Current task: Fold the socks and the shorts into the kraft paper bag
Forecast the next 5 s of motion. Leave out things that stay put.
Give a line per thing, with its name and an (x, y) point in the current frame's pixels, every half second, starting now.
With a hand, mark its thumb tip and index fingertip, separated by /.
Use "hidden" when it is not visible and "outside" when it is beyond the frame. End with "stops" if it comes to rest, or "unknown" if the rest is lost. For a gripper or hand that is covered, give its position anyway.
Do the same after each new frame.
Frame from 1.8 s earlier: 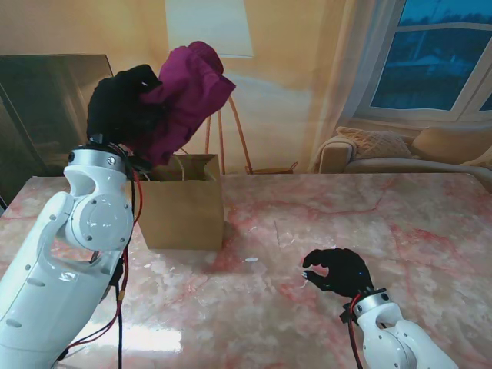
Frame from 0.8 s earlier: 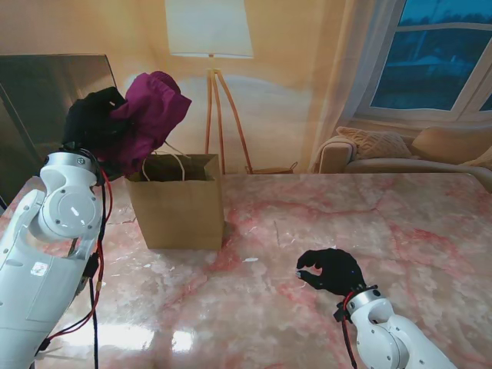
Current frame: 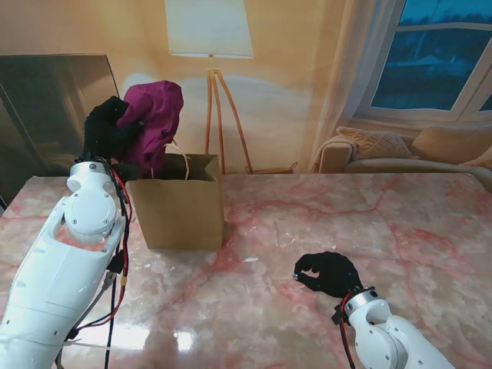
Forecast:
purple shorts: (149, 128) (151, 138) (153, 149) (156, 160) (162, 170) (166, 177) (167, 179) (164, 178) (165, 178) (167, 179) (166, 173)
left black-gloved robot hand: (143, 124)/(135, 108) (143, 136)/(136, 120) (145, 150)/(140, 133) (149, 166)/(148, 148) (152, 178)/(158, 164) (153, 185)/(163, 176) (156, 189)/(166, 180) (166, 171)/(165, 160) (168, 178)/(161, 154) (162, 183)/(168, 165) (160, 175)/(165, 149)

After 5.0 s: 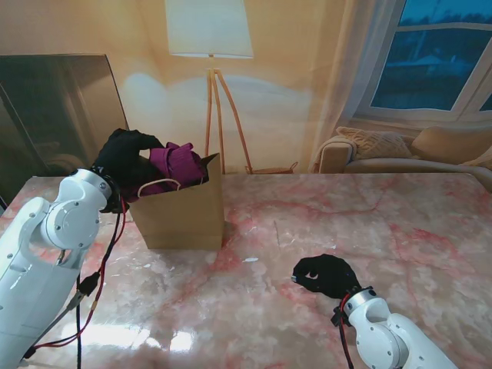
purple shorts: (166, 173) (166, 179) (168, 178) (164, 179) (159, 180) (161, 181) (168, 186) (172, 191) hidden hidden hidden
left black-gloved robot hand: (160, 175)/(165, 149) (160, 182)/(165, 161) (167, 183)/(170, 157) (167, 167)/(164, 147) (138, 187)/(138, 162) (129, 195)/(136, 171) (150, 186)/(164, 171) (161, 190)/(177, 178) (158, 194)/(165, 176) (153, 185)/(156, 149) (153, 157)/(150, 128)

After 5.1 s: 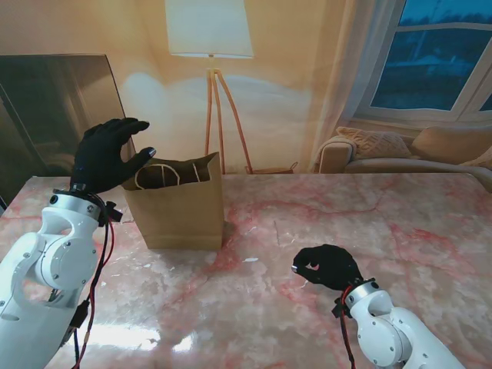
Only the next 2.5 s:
left black-gloved robot hand: (153, 151)/(148, 125) (189, 166)/(187, 128) (214, 210)/(218, 173) (220, 245)/(227, 213) (215, 261)/(220, 228) (222, 262)/(227, 231)
right black-gloved robot hand: (293, 268)/(294, 263) (295, 263)/(295, 256) (297, 256)/(297, 240) (296, 254)/(296, 230) (304, 266)/(301, 236) (307, 272)/(303, 243)

